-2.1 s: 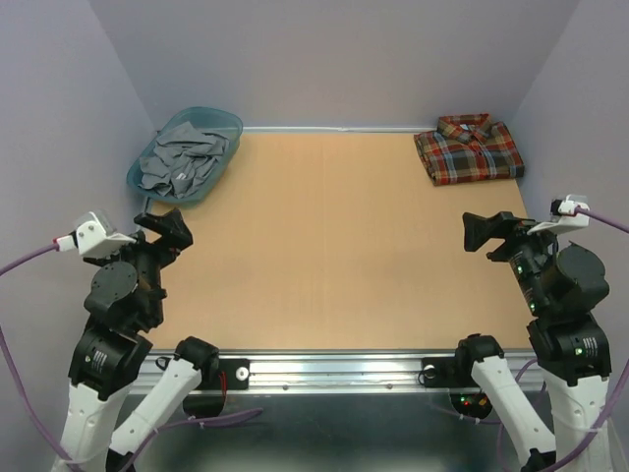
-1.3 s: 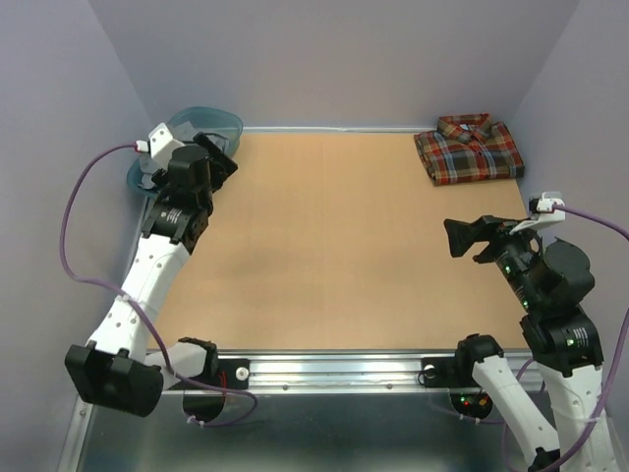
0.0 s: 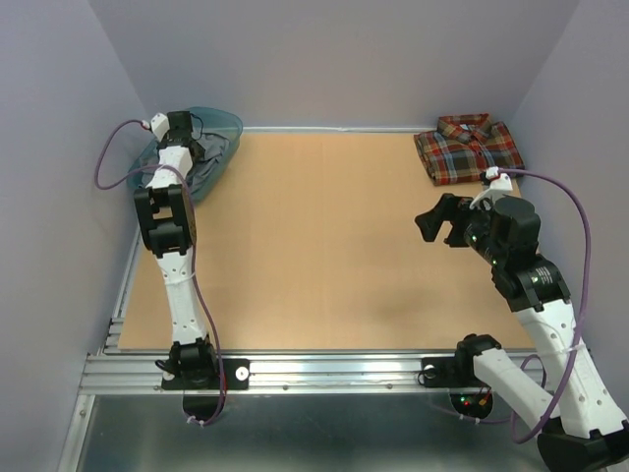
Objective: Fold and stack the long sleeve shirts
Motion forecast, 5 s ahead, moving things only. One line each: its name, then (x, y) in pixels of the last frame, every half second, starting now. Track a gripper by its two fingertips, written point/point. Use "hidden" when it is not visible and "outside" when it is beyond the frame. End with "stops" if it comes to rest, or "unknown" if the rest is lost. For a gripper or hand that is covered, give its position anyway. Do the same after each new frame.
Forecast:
gray long sleeve shirt: (183, 162) (191, 157) (165, 88) (227, 179) (287, 294) (290, 293) (290, 293) (291, 293) (295, 290) (301, 286) (308, 280)
robot's left gripper: (186, 165)/(194, 157) (186, 140)/(186, 140) (140, 20)/(140, 20) (206, 143)/(206, 143) (197, 241)/(222, 227) (213, 265)/(237, 251) (218, 258)/(240, 243) (225, 269)/(241, 253) (227, 273)/(244, 257) (234, 269)/(243, 260) (247, 245)/(247, 245)
robot's right gripper: (416, 216)/(447, 217) (412, 218)/(444, 216) (418, 221)/(450, 213) (420, 231)/(449, 220) (395, 240)/(419, 233) (353, 287)/(373, 280) (341, 280)/(359, 274) (327, 254)/(344, 250) (327, 242)/(328, 242) (331, 202)/(331, 202) (343, 188)/(343, 188)

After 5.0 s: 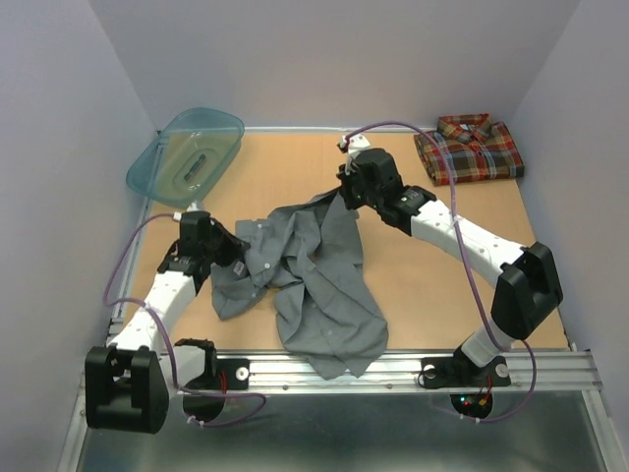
gray long sleeve shirt: (308, 280) (310, 172) (314, 123) (297, 238) (294, 268) (294, 268) (295, 269) (312, 270) (331, 266) (330, 266) (328, 260)
robot's left gripper: (247, 244)/(247, 244) (243, 76)/(243, 76) (223, 73)/(223, 73) (197, 238)/(218, 233) (198, 253)/(218, 235) (208, 256)/(233, 239) (206, 250)/(232, 236) (211, 248)/(237, 235) (242, 225)/(267, 214) (250, 220)/(272, 210) (259, 204)/(259, 204)
robot's right gripper: (343, 188)/(343, 188) (419, 48)/(419, 48) (428, 76)/(428, 76) (371, 274)/(376, 261) (365, 260)/(385, 250) (357, 218)/(368, 215) (342, 213)/(350, 211) (396, 242)/(405, 244) (413, 260)/(423, 263) (415, 262)/(425, 265) (417, 269)/(426, 273)

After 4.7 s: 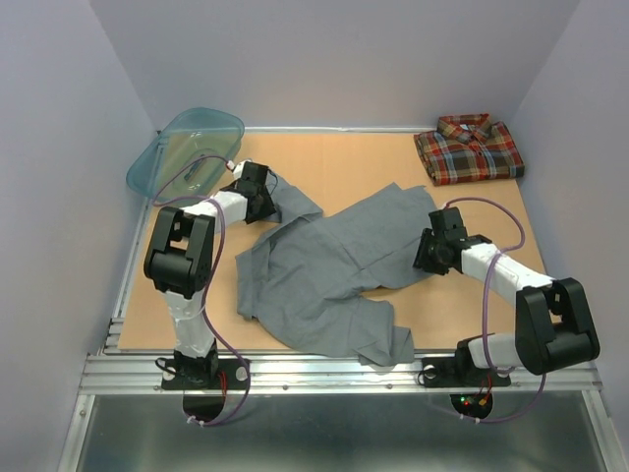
gray long sleeve shirt: (329, 266) (328, 256) (320, 239) (322, 238) (323, 240) (323, 241) (324, 247) (327, 254) (328, 258) (330, 256) (334, 254)
robot's left gripper: (257, 217)/(269, 212) (254, 160)/(254, 160) (232, 92)/(233, 91) (214, 123)/(243, 117) (263, 225)/(293, 222) (257, 270)/(285, 266) (243, 260)/(272, 254) (257, 252)/(286, 247) (267, 271)/(294, 267) (268, 276)/(295, 273) (270, 278)/(297, 276)
robot's right gripper: (416, 265)/(426, 269) (416, 270)/(425, 274) (414, 271)/(423, 276) (418, 253)/(430, 257) (393, 245)/(405, 246) (349, 273)/(360, 270) (322, 310)/(332, 304) (350, 227)/(366, 222) (375, 212)/(393, 209) (379, 209)/(388, 208) (401, 185)/(402, 184)

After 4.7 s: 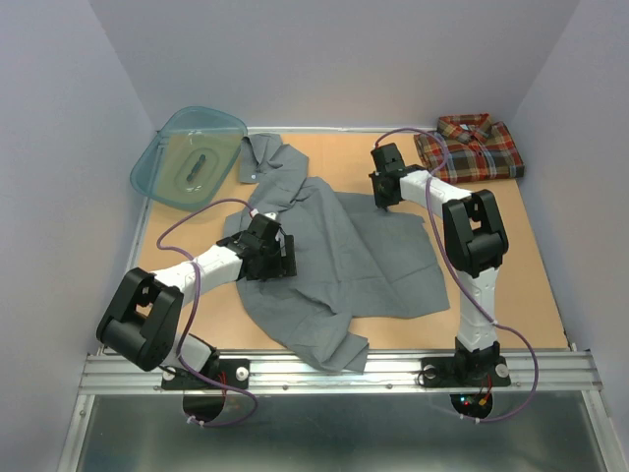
gray long sleeve shirt: (331, 255) (336, 253) (340, 251) stops
robot's left gripper: (268, 276)/(295, 274) (270, 281)/(297, 280) (261, 283)/(291, 282) (244, 273)/(273, 267) (236, 272)/(264, 262) (229, 254)/(259, 245) (233, 190)/(259, 181) (251, 171)/(273, 160) (267, 171)/(276, 166) (281, 135)/(281, 135) (268, 153)/(292, 150)
robot's right gripper: (386, 204)/(387, 203) (413, 164)/(416, 164) (409, 177)/(429, 177) (409, 244)/(429, 249) (430, 241)/(447, 252) (429, 231)/(447, 241) (395, 238)/(414, 243) (393, 243)/(411, 248) (392, 248)/(410, 253) (394, 261)/(412, 266) (395, 261)/(413, 267)

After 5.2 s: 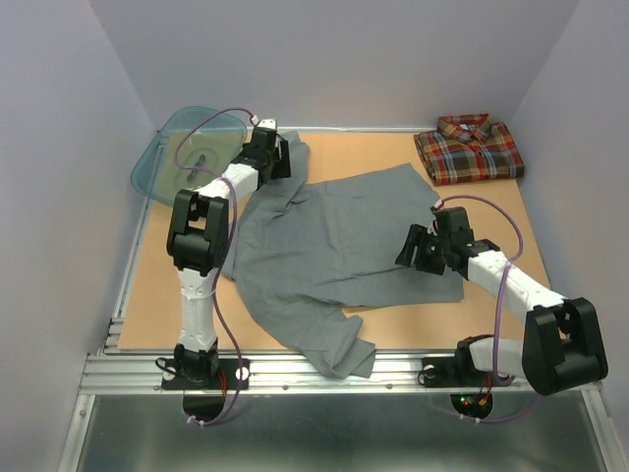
robot's left gripper: (260, 172)/(283, 171) (253, 178)/(274, 177) (260, 184)/(269, 184) (245, 180)/(245, 180) (229, 185)/(230, 184) (221, 185)/(244, 175) (250, 259)/(275, 253) (244, 265)/(267, 257) (227, 264)/(251, 253) (233, 295)/(255, 282) (232, 260)/(250, 251)
robot's right gripper: (395, 262)/(414, 267) (398, 270)/(417, 275) (400, 272)/(419, 278) (402, 271)/(421, 279) (405, 271)/(424, 281) (414, 263)/(434, 272) (422, 263)/(441, 272) (441, 262)/(458, 275) (441, 254)/(459, 268) (436, 260)/(459, 278) (418, 254)/(436, 261)

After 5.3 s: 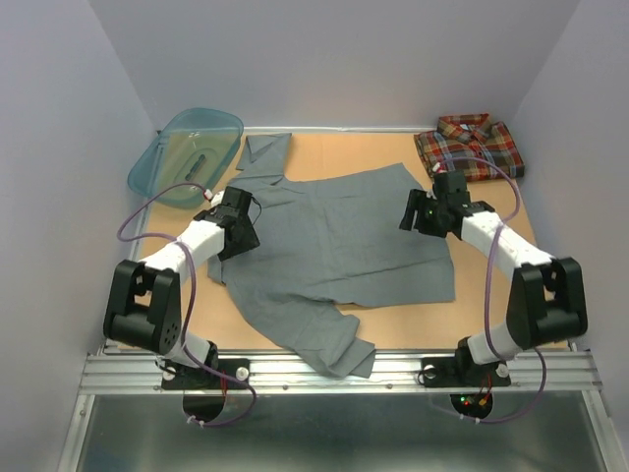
gray long sleeve shirt: (328, 246) (329, 244) (333, 239) (333, 239) (333, 239) (333, 239) (333, 239) (333, 239) (333, 239) (332, 236) (330, 233)
robot's left gripper: (232, 255)/(251, 247) (234, 257)/(253, 251) (240, 236)/(259, 231) (220, 234)/(243, 223) (235, 294)/(255, 281) (248, 302)/(260, 295) (256, 299)/(256, 299) (254, 292)/(254, 292) (252, 290)/(252, 290) (249, 292)/(249, 292) (246, 273)/(246, 273)
robot's right gripper: (401, 226)/(422, 230) (401, 225)/(424, 229) (431, 219)/(451, 231) (432, 215)/(456, 231) (430, 252)/(454, 272) (428, 278)/(451, 299) (440, 279)/(462, 300) (441, 286)/(459, 304) (447, 295)/(449, 297) (454, 279)/(454, 279) (455, 254)/(455, 254)

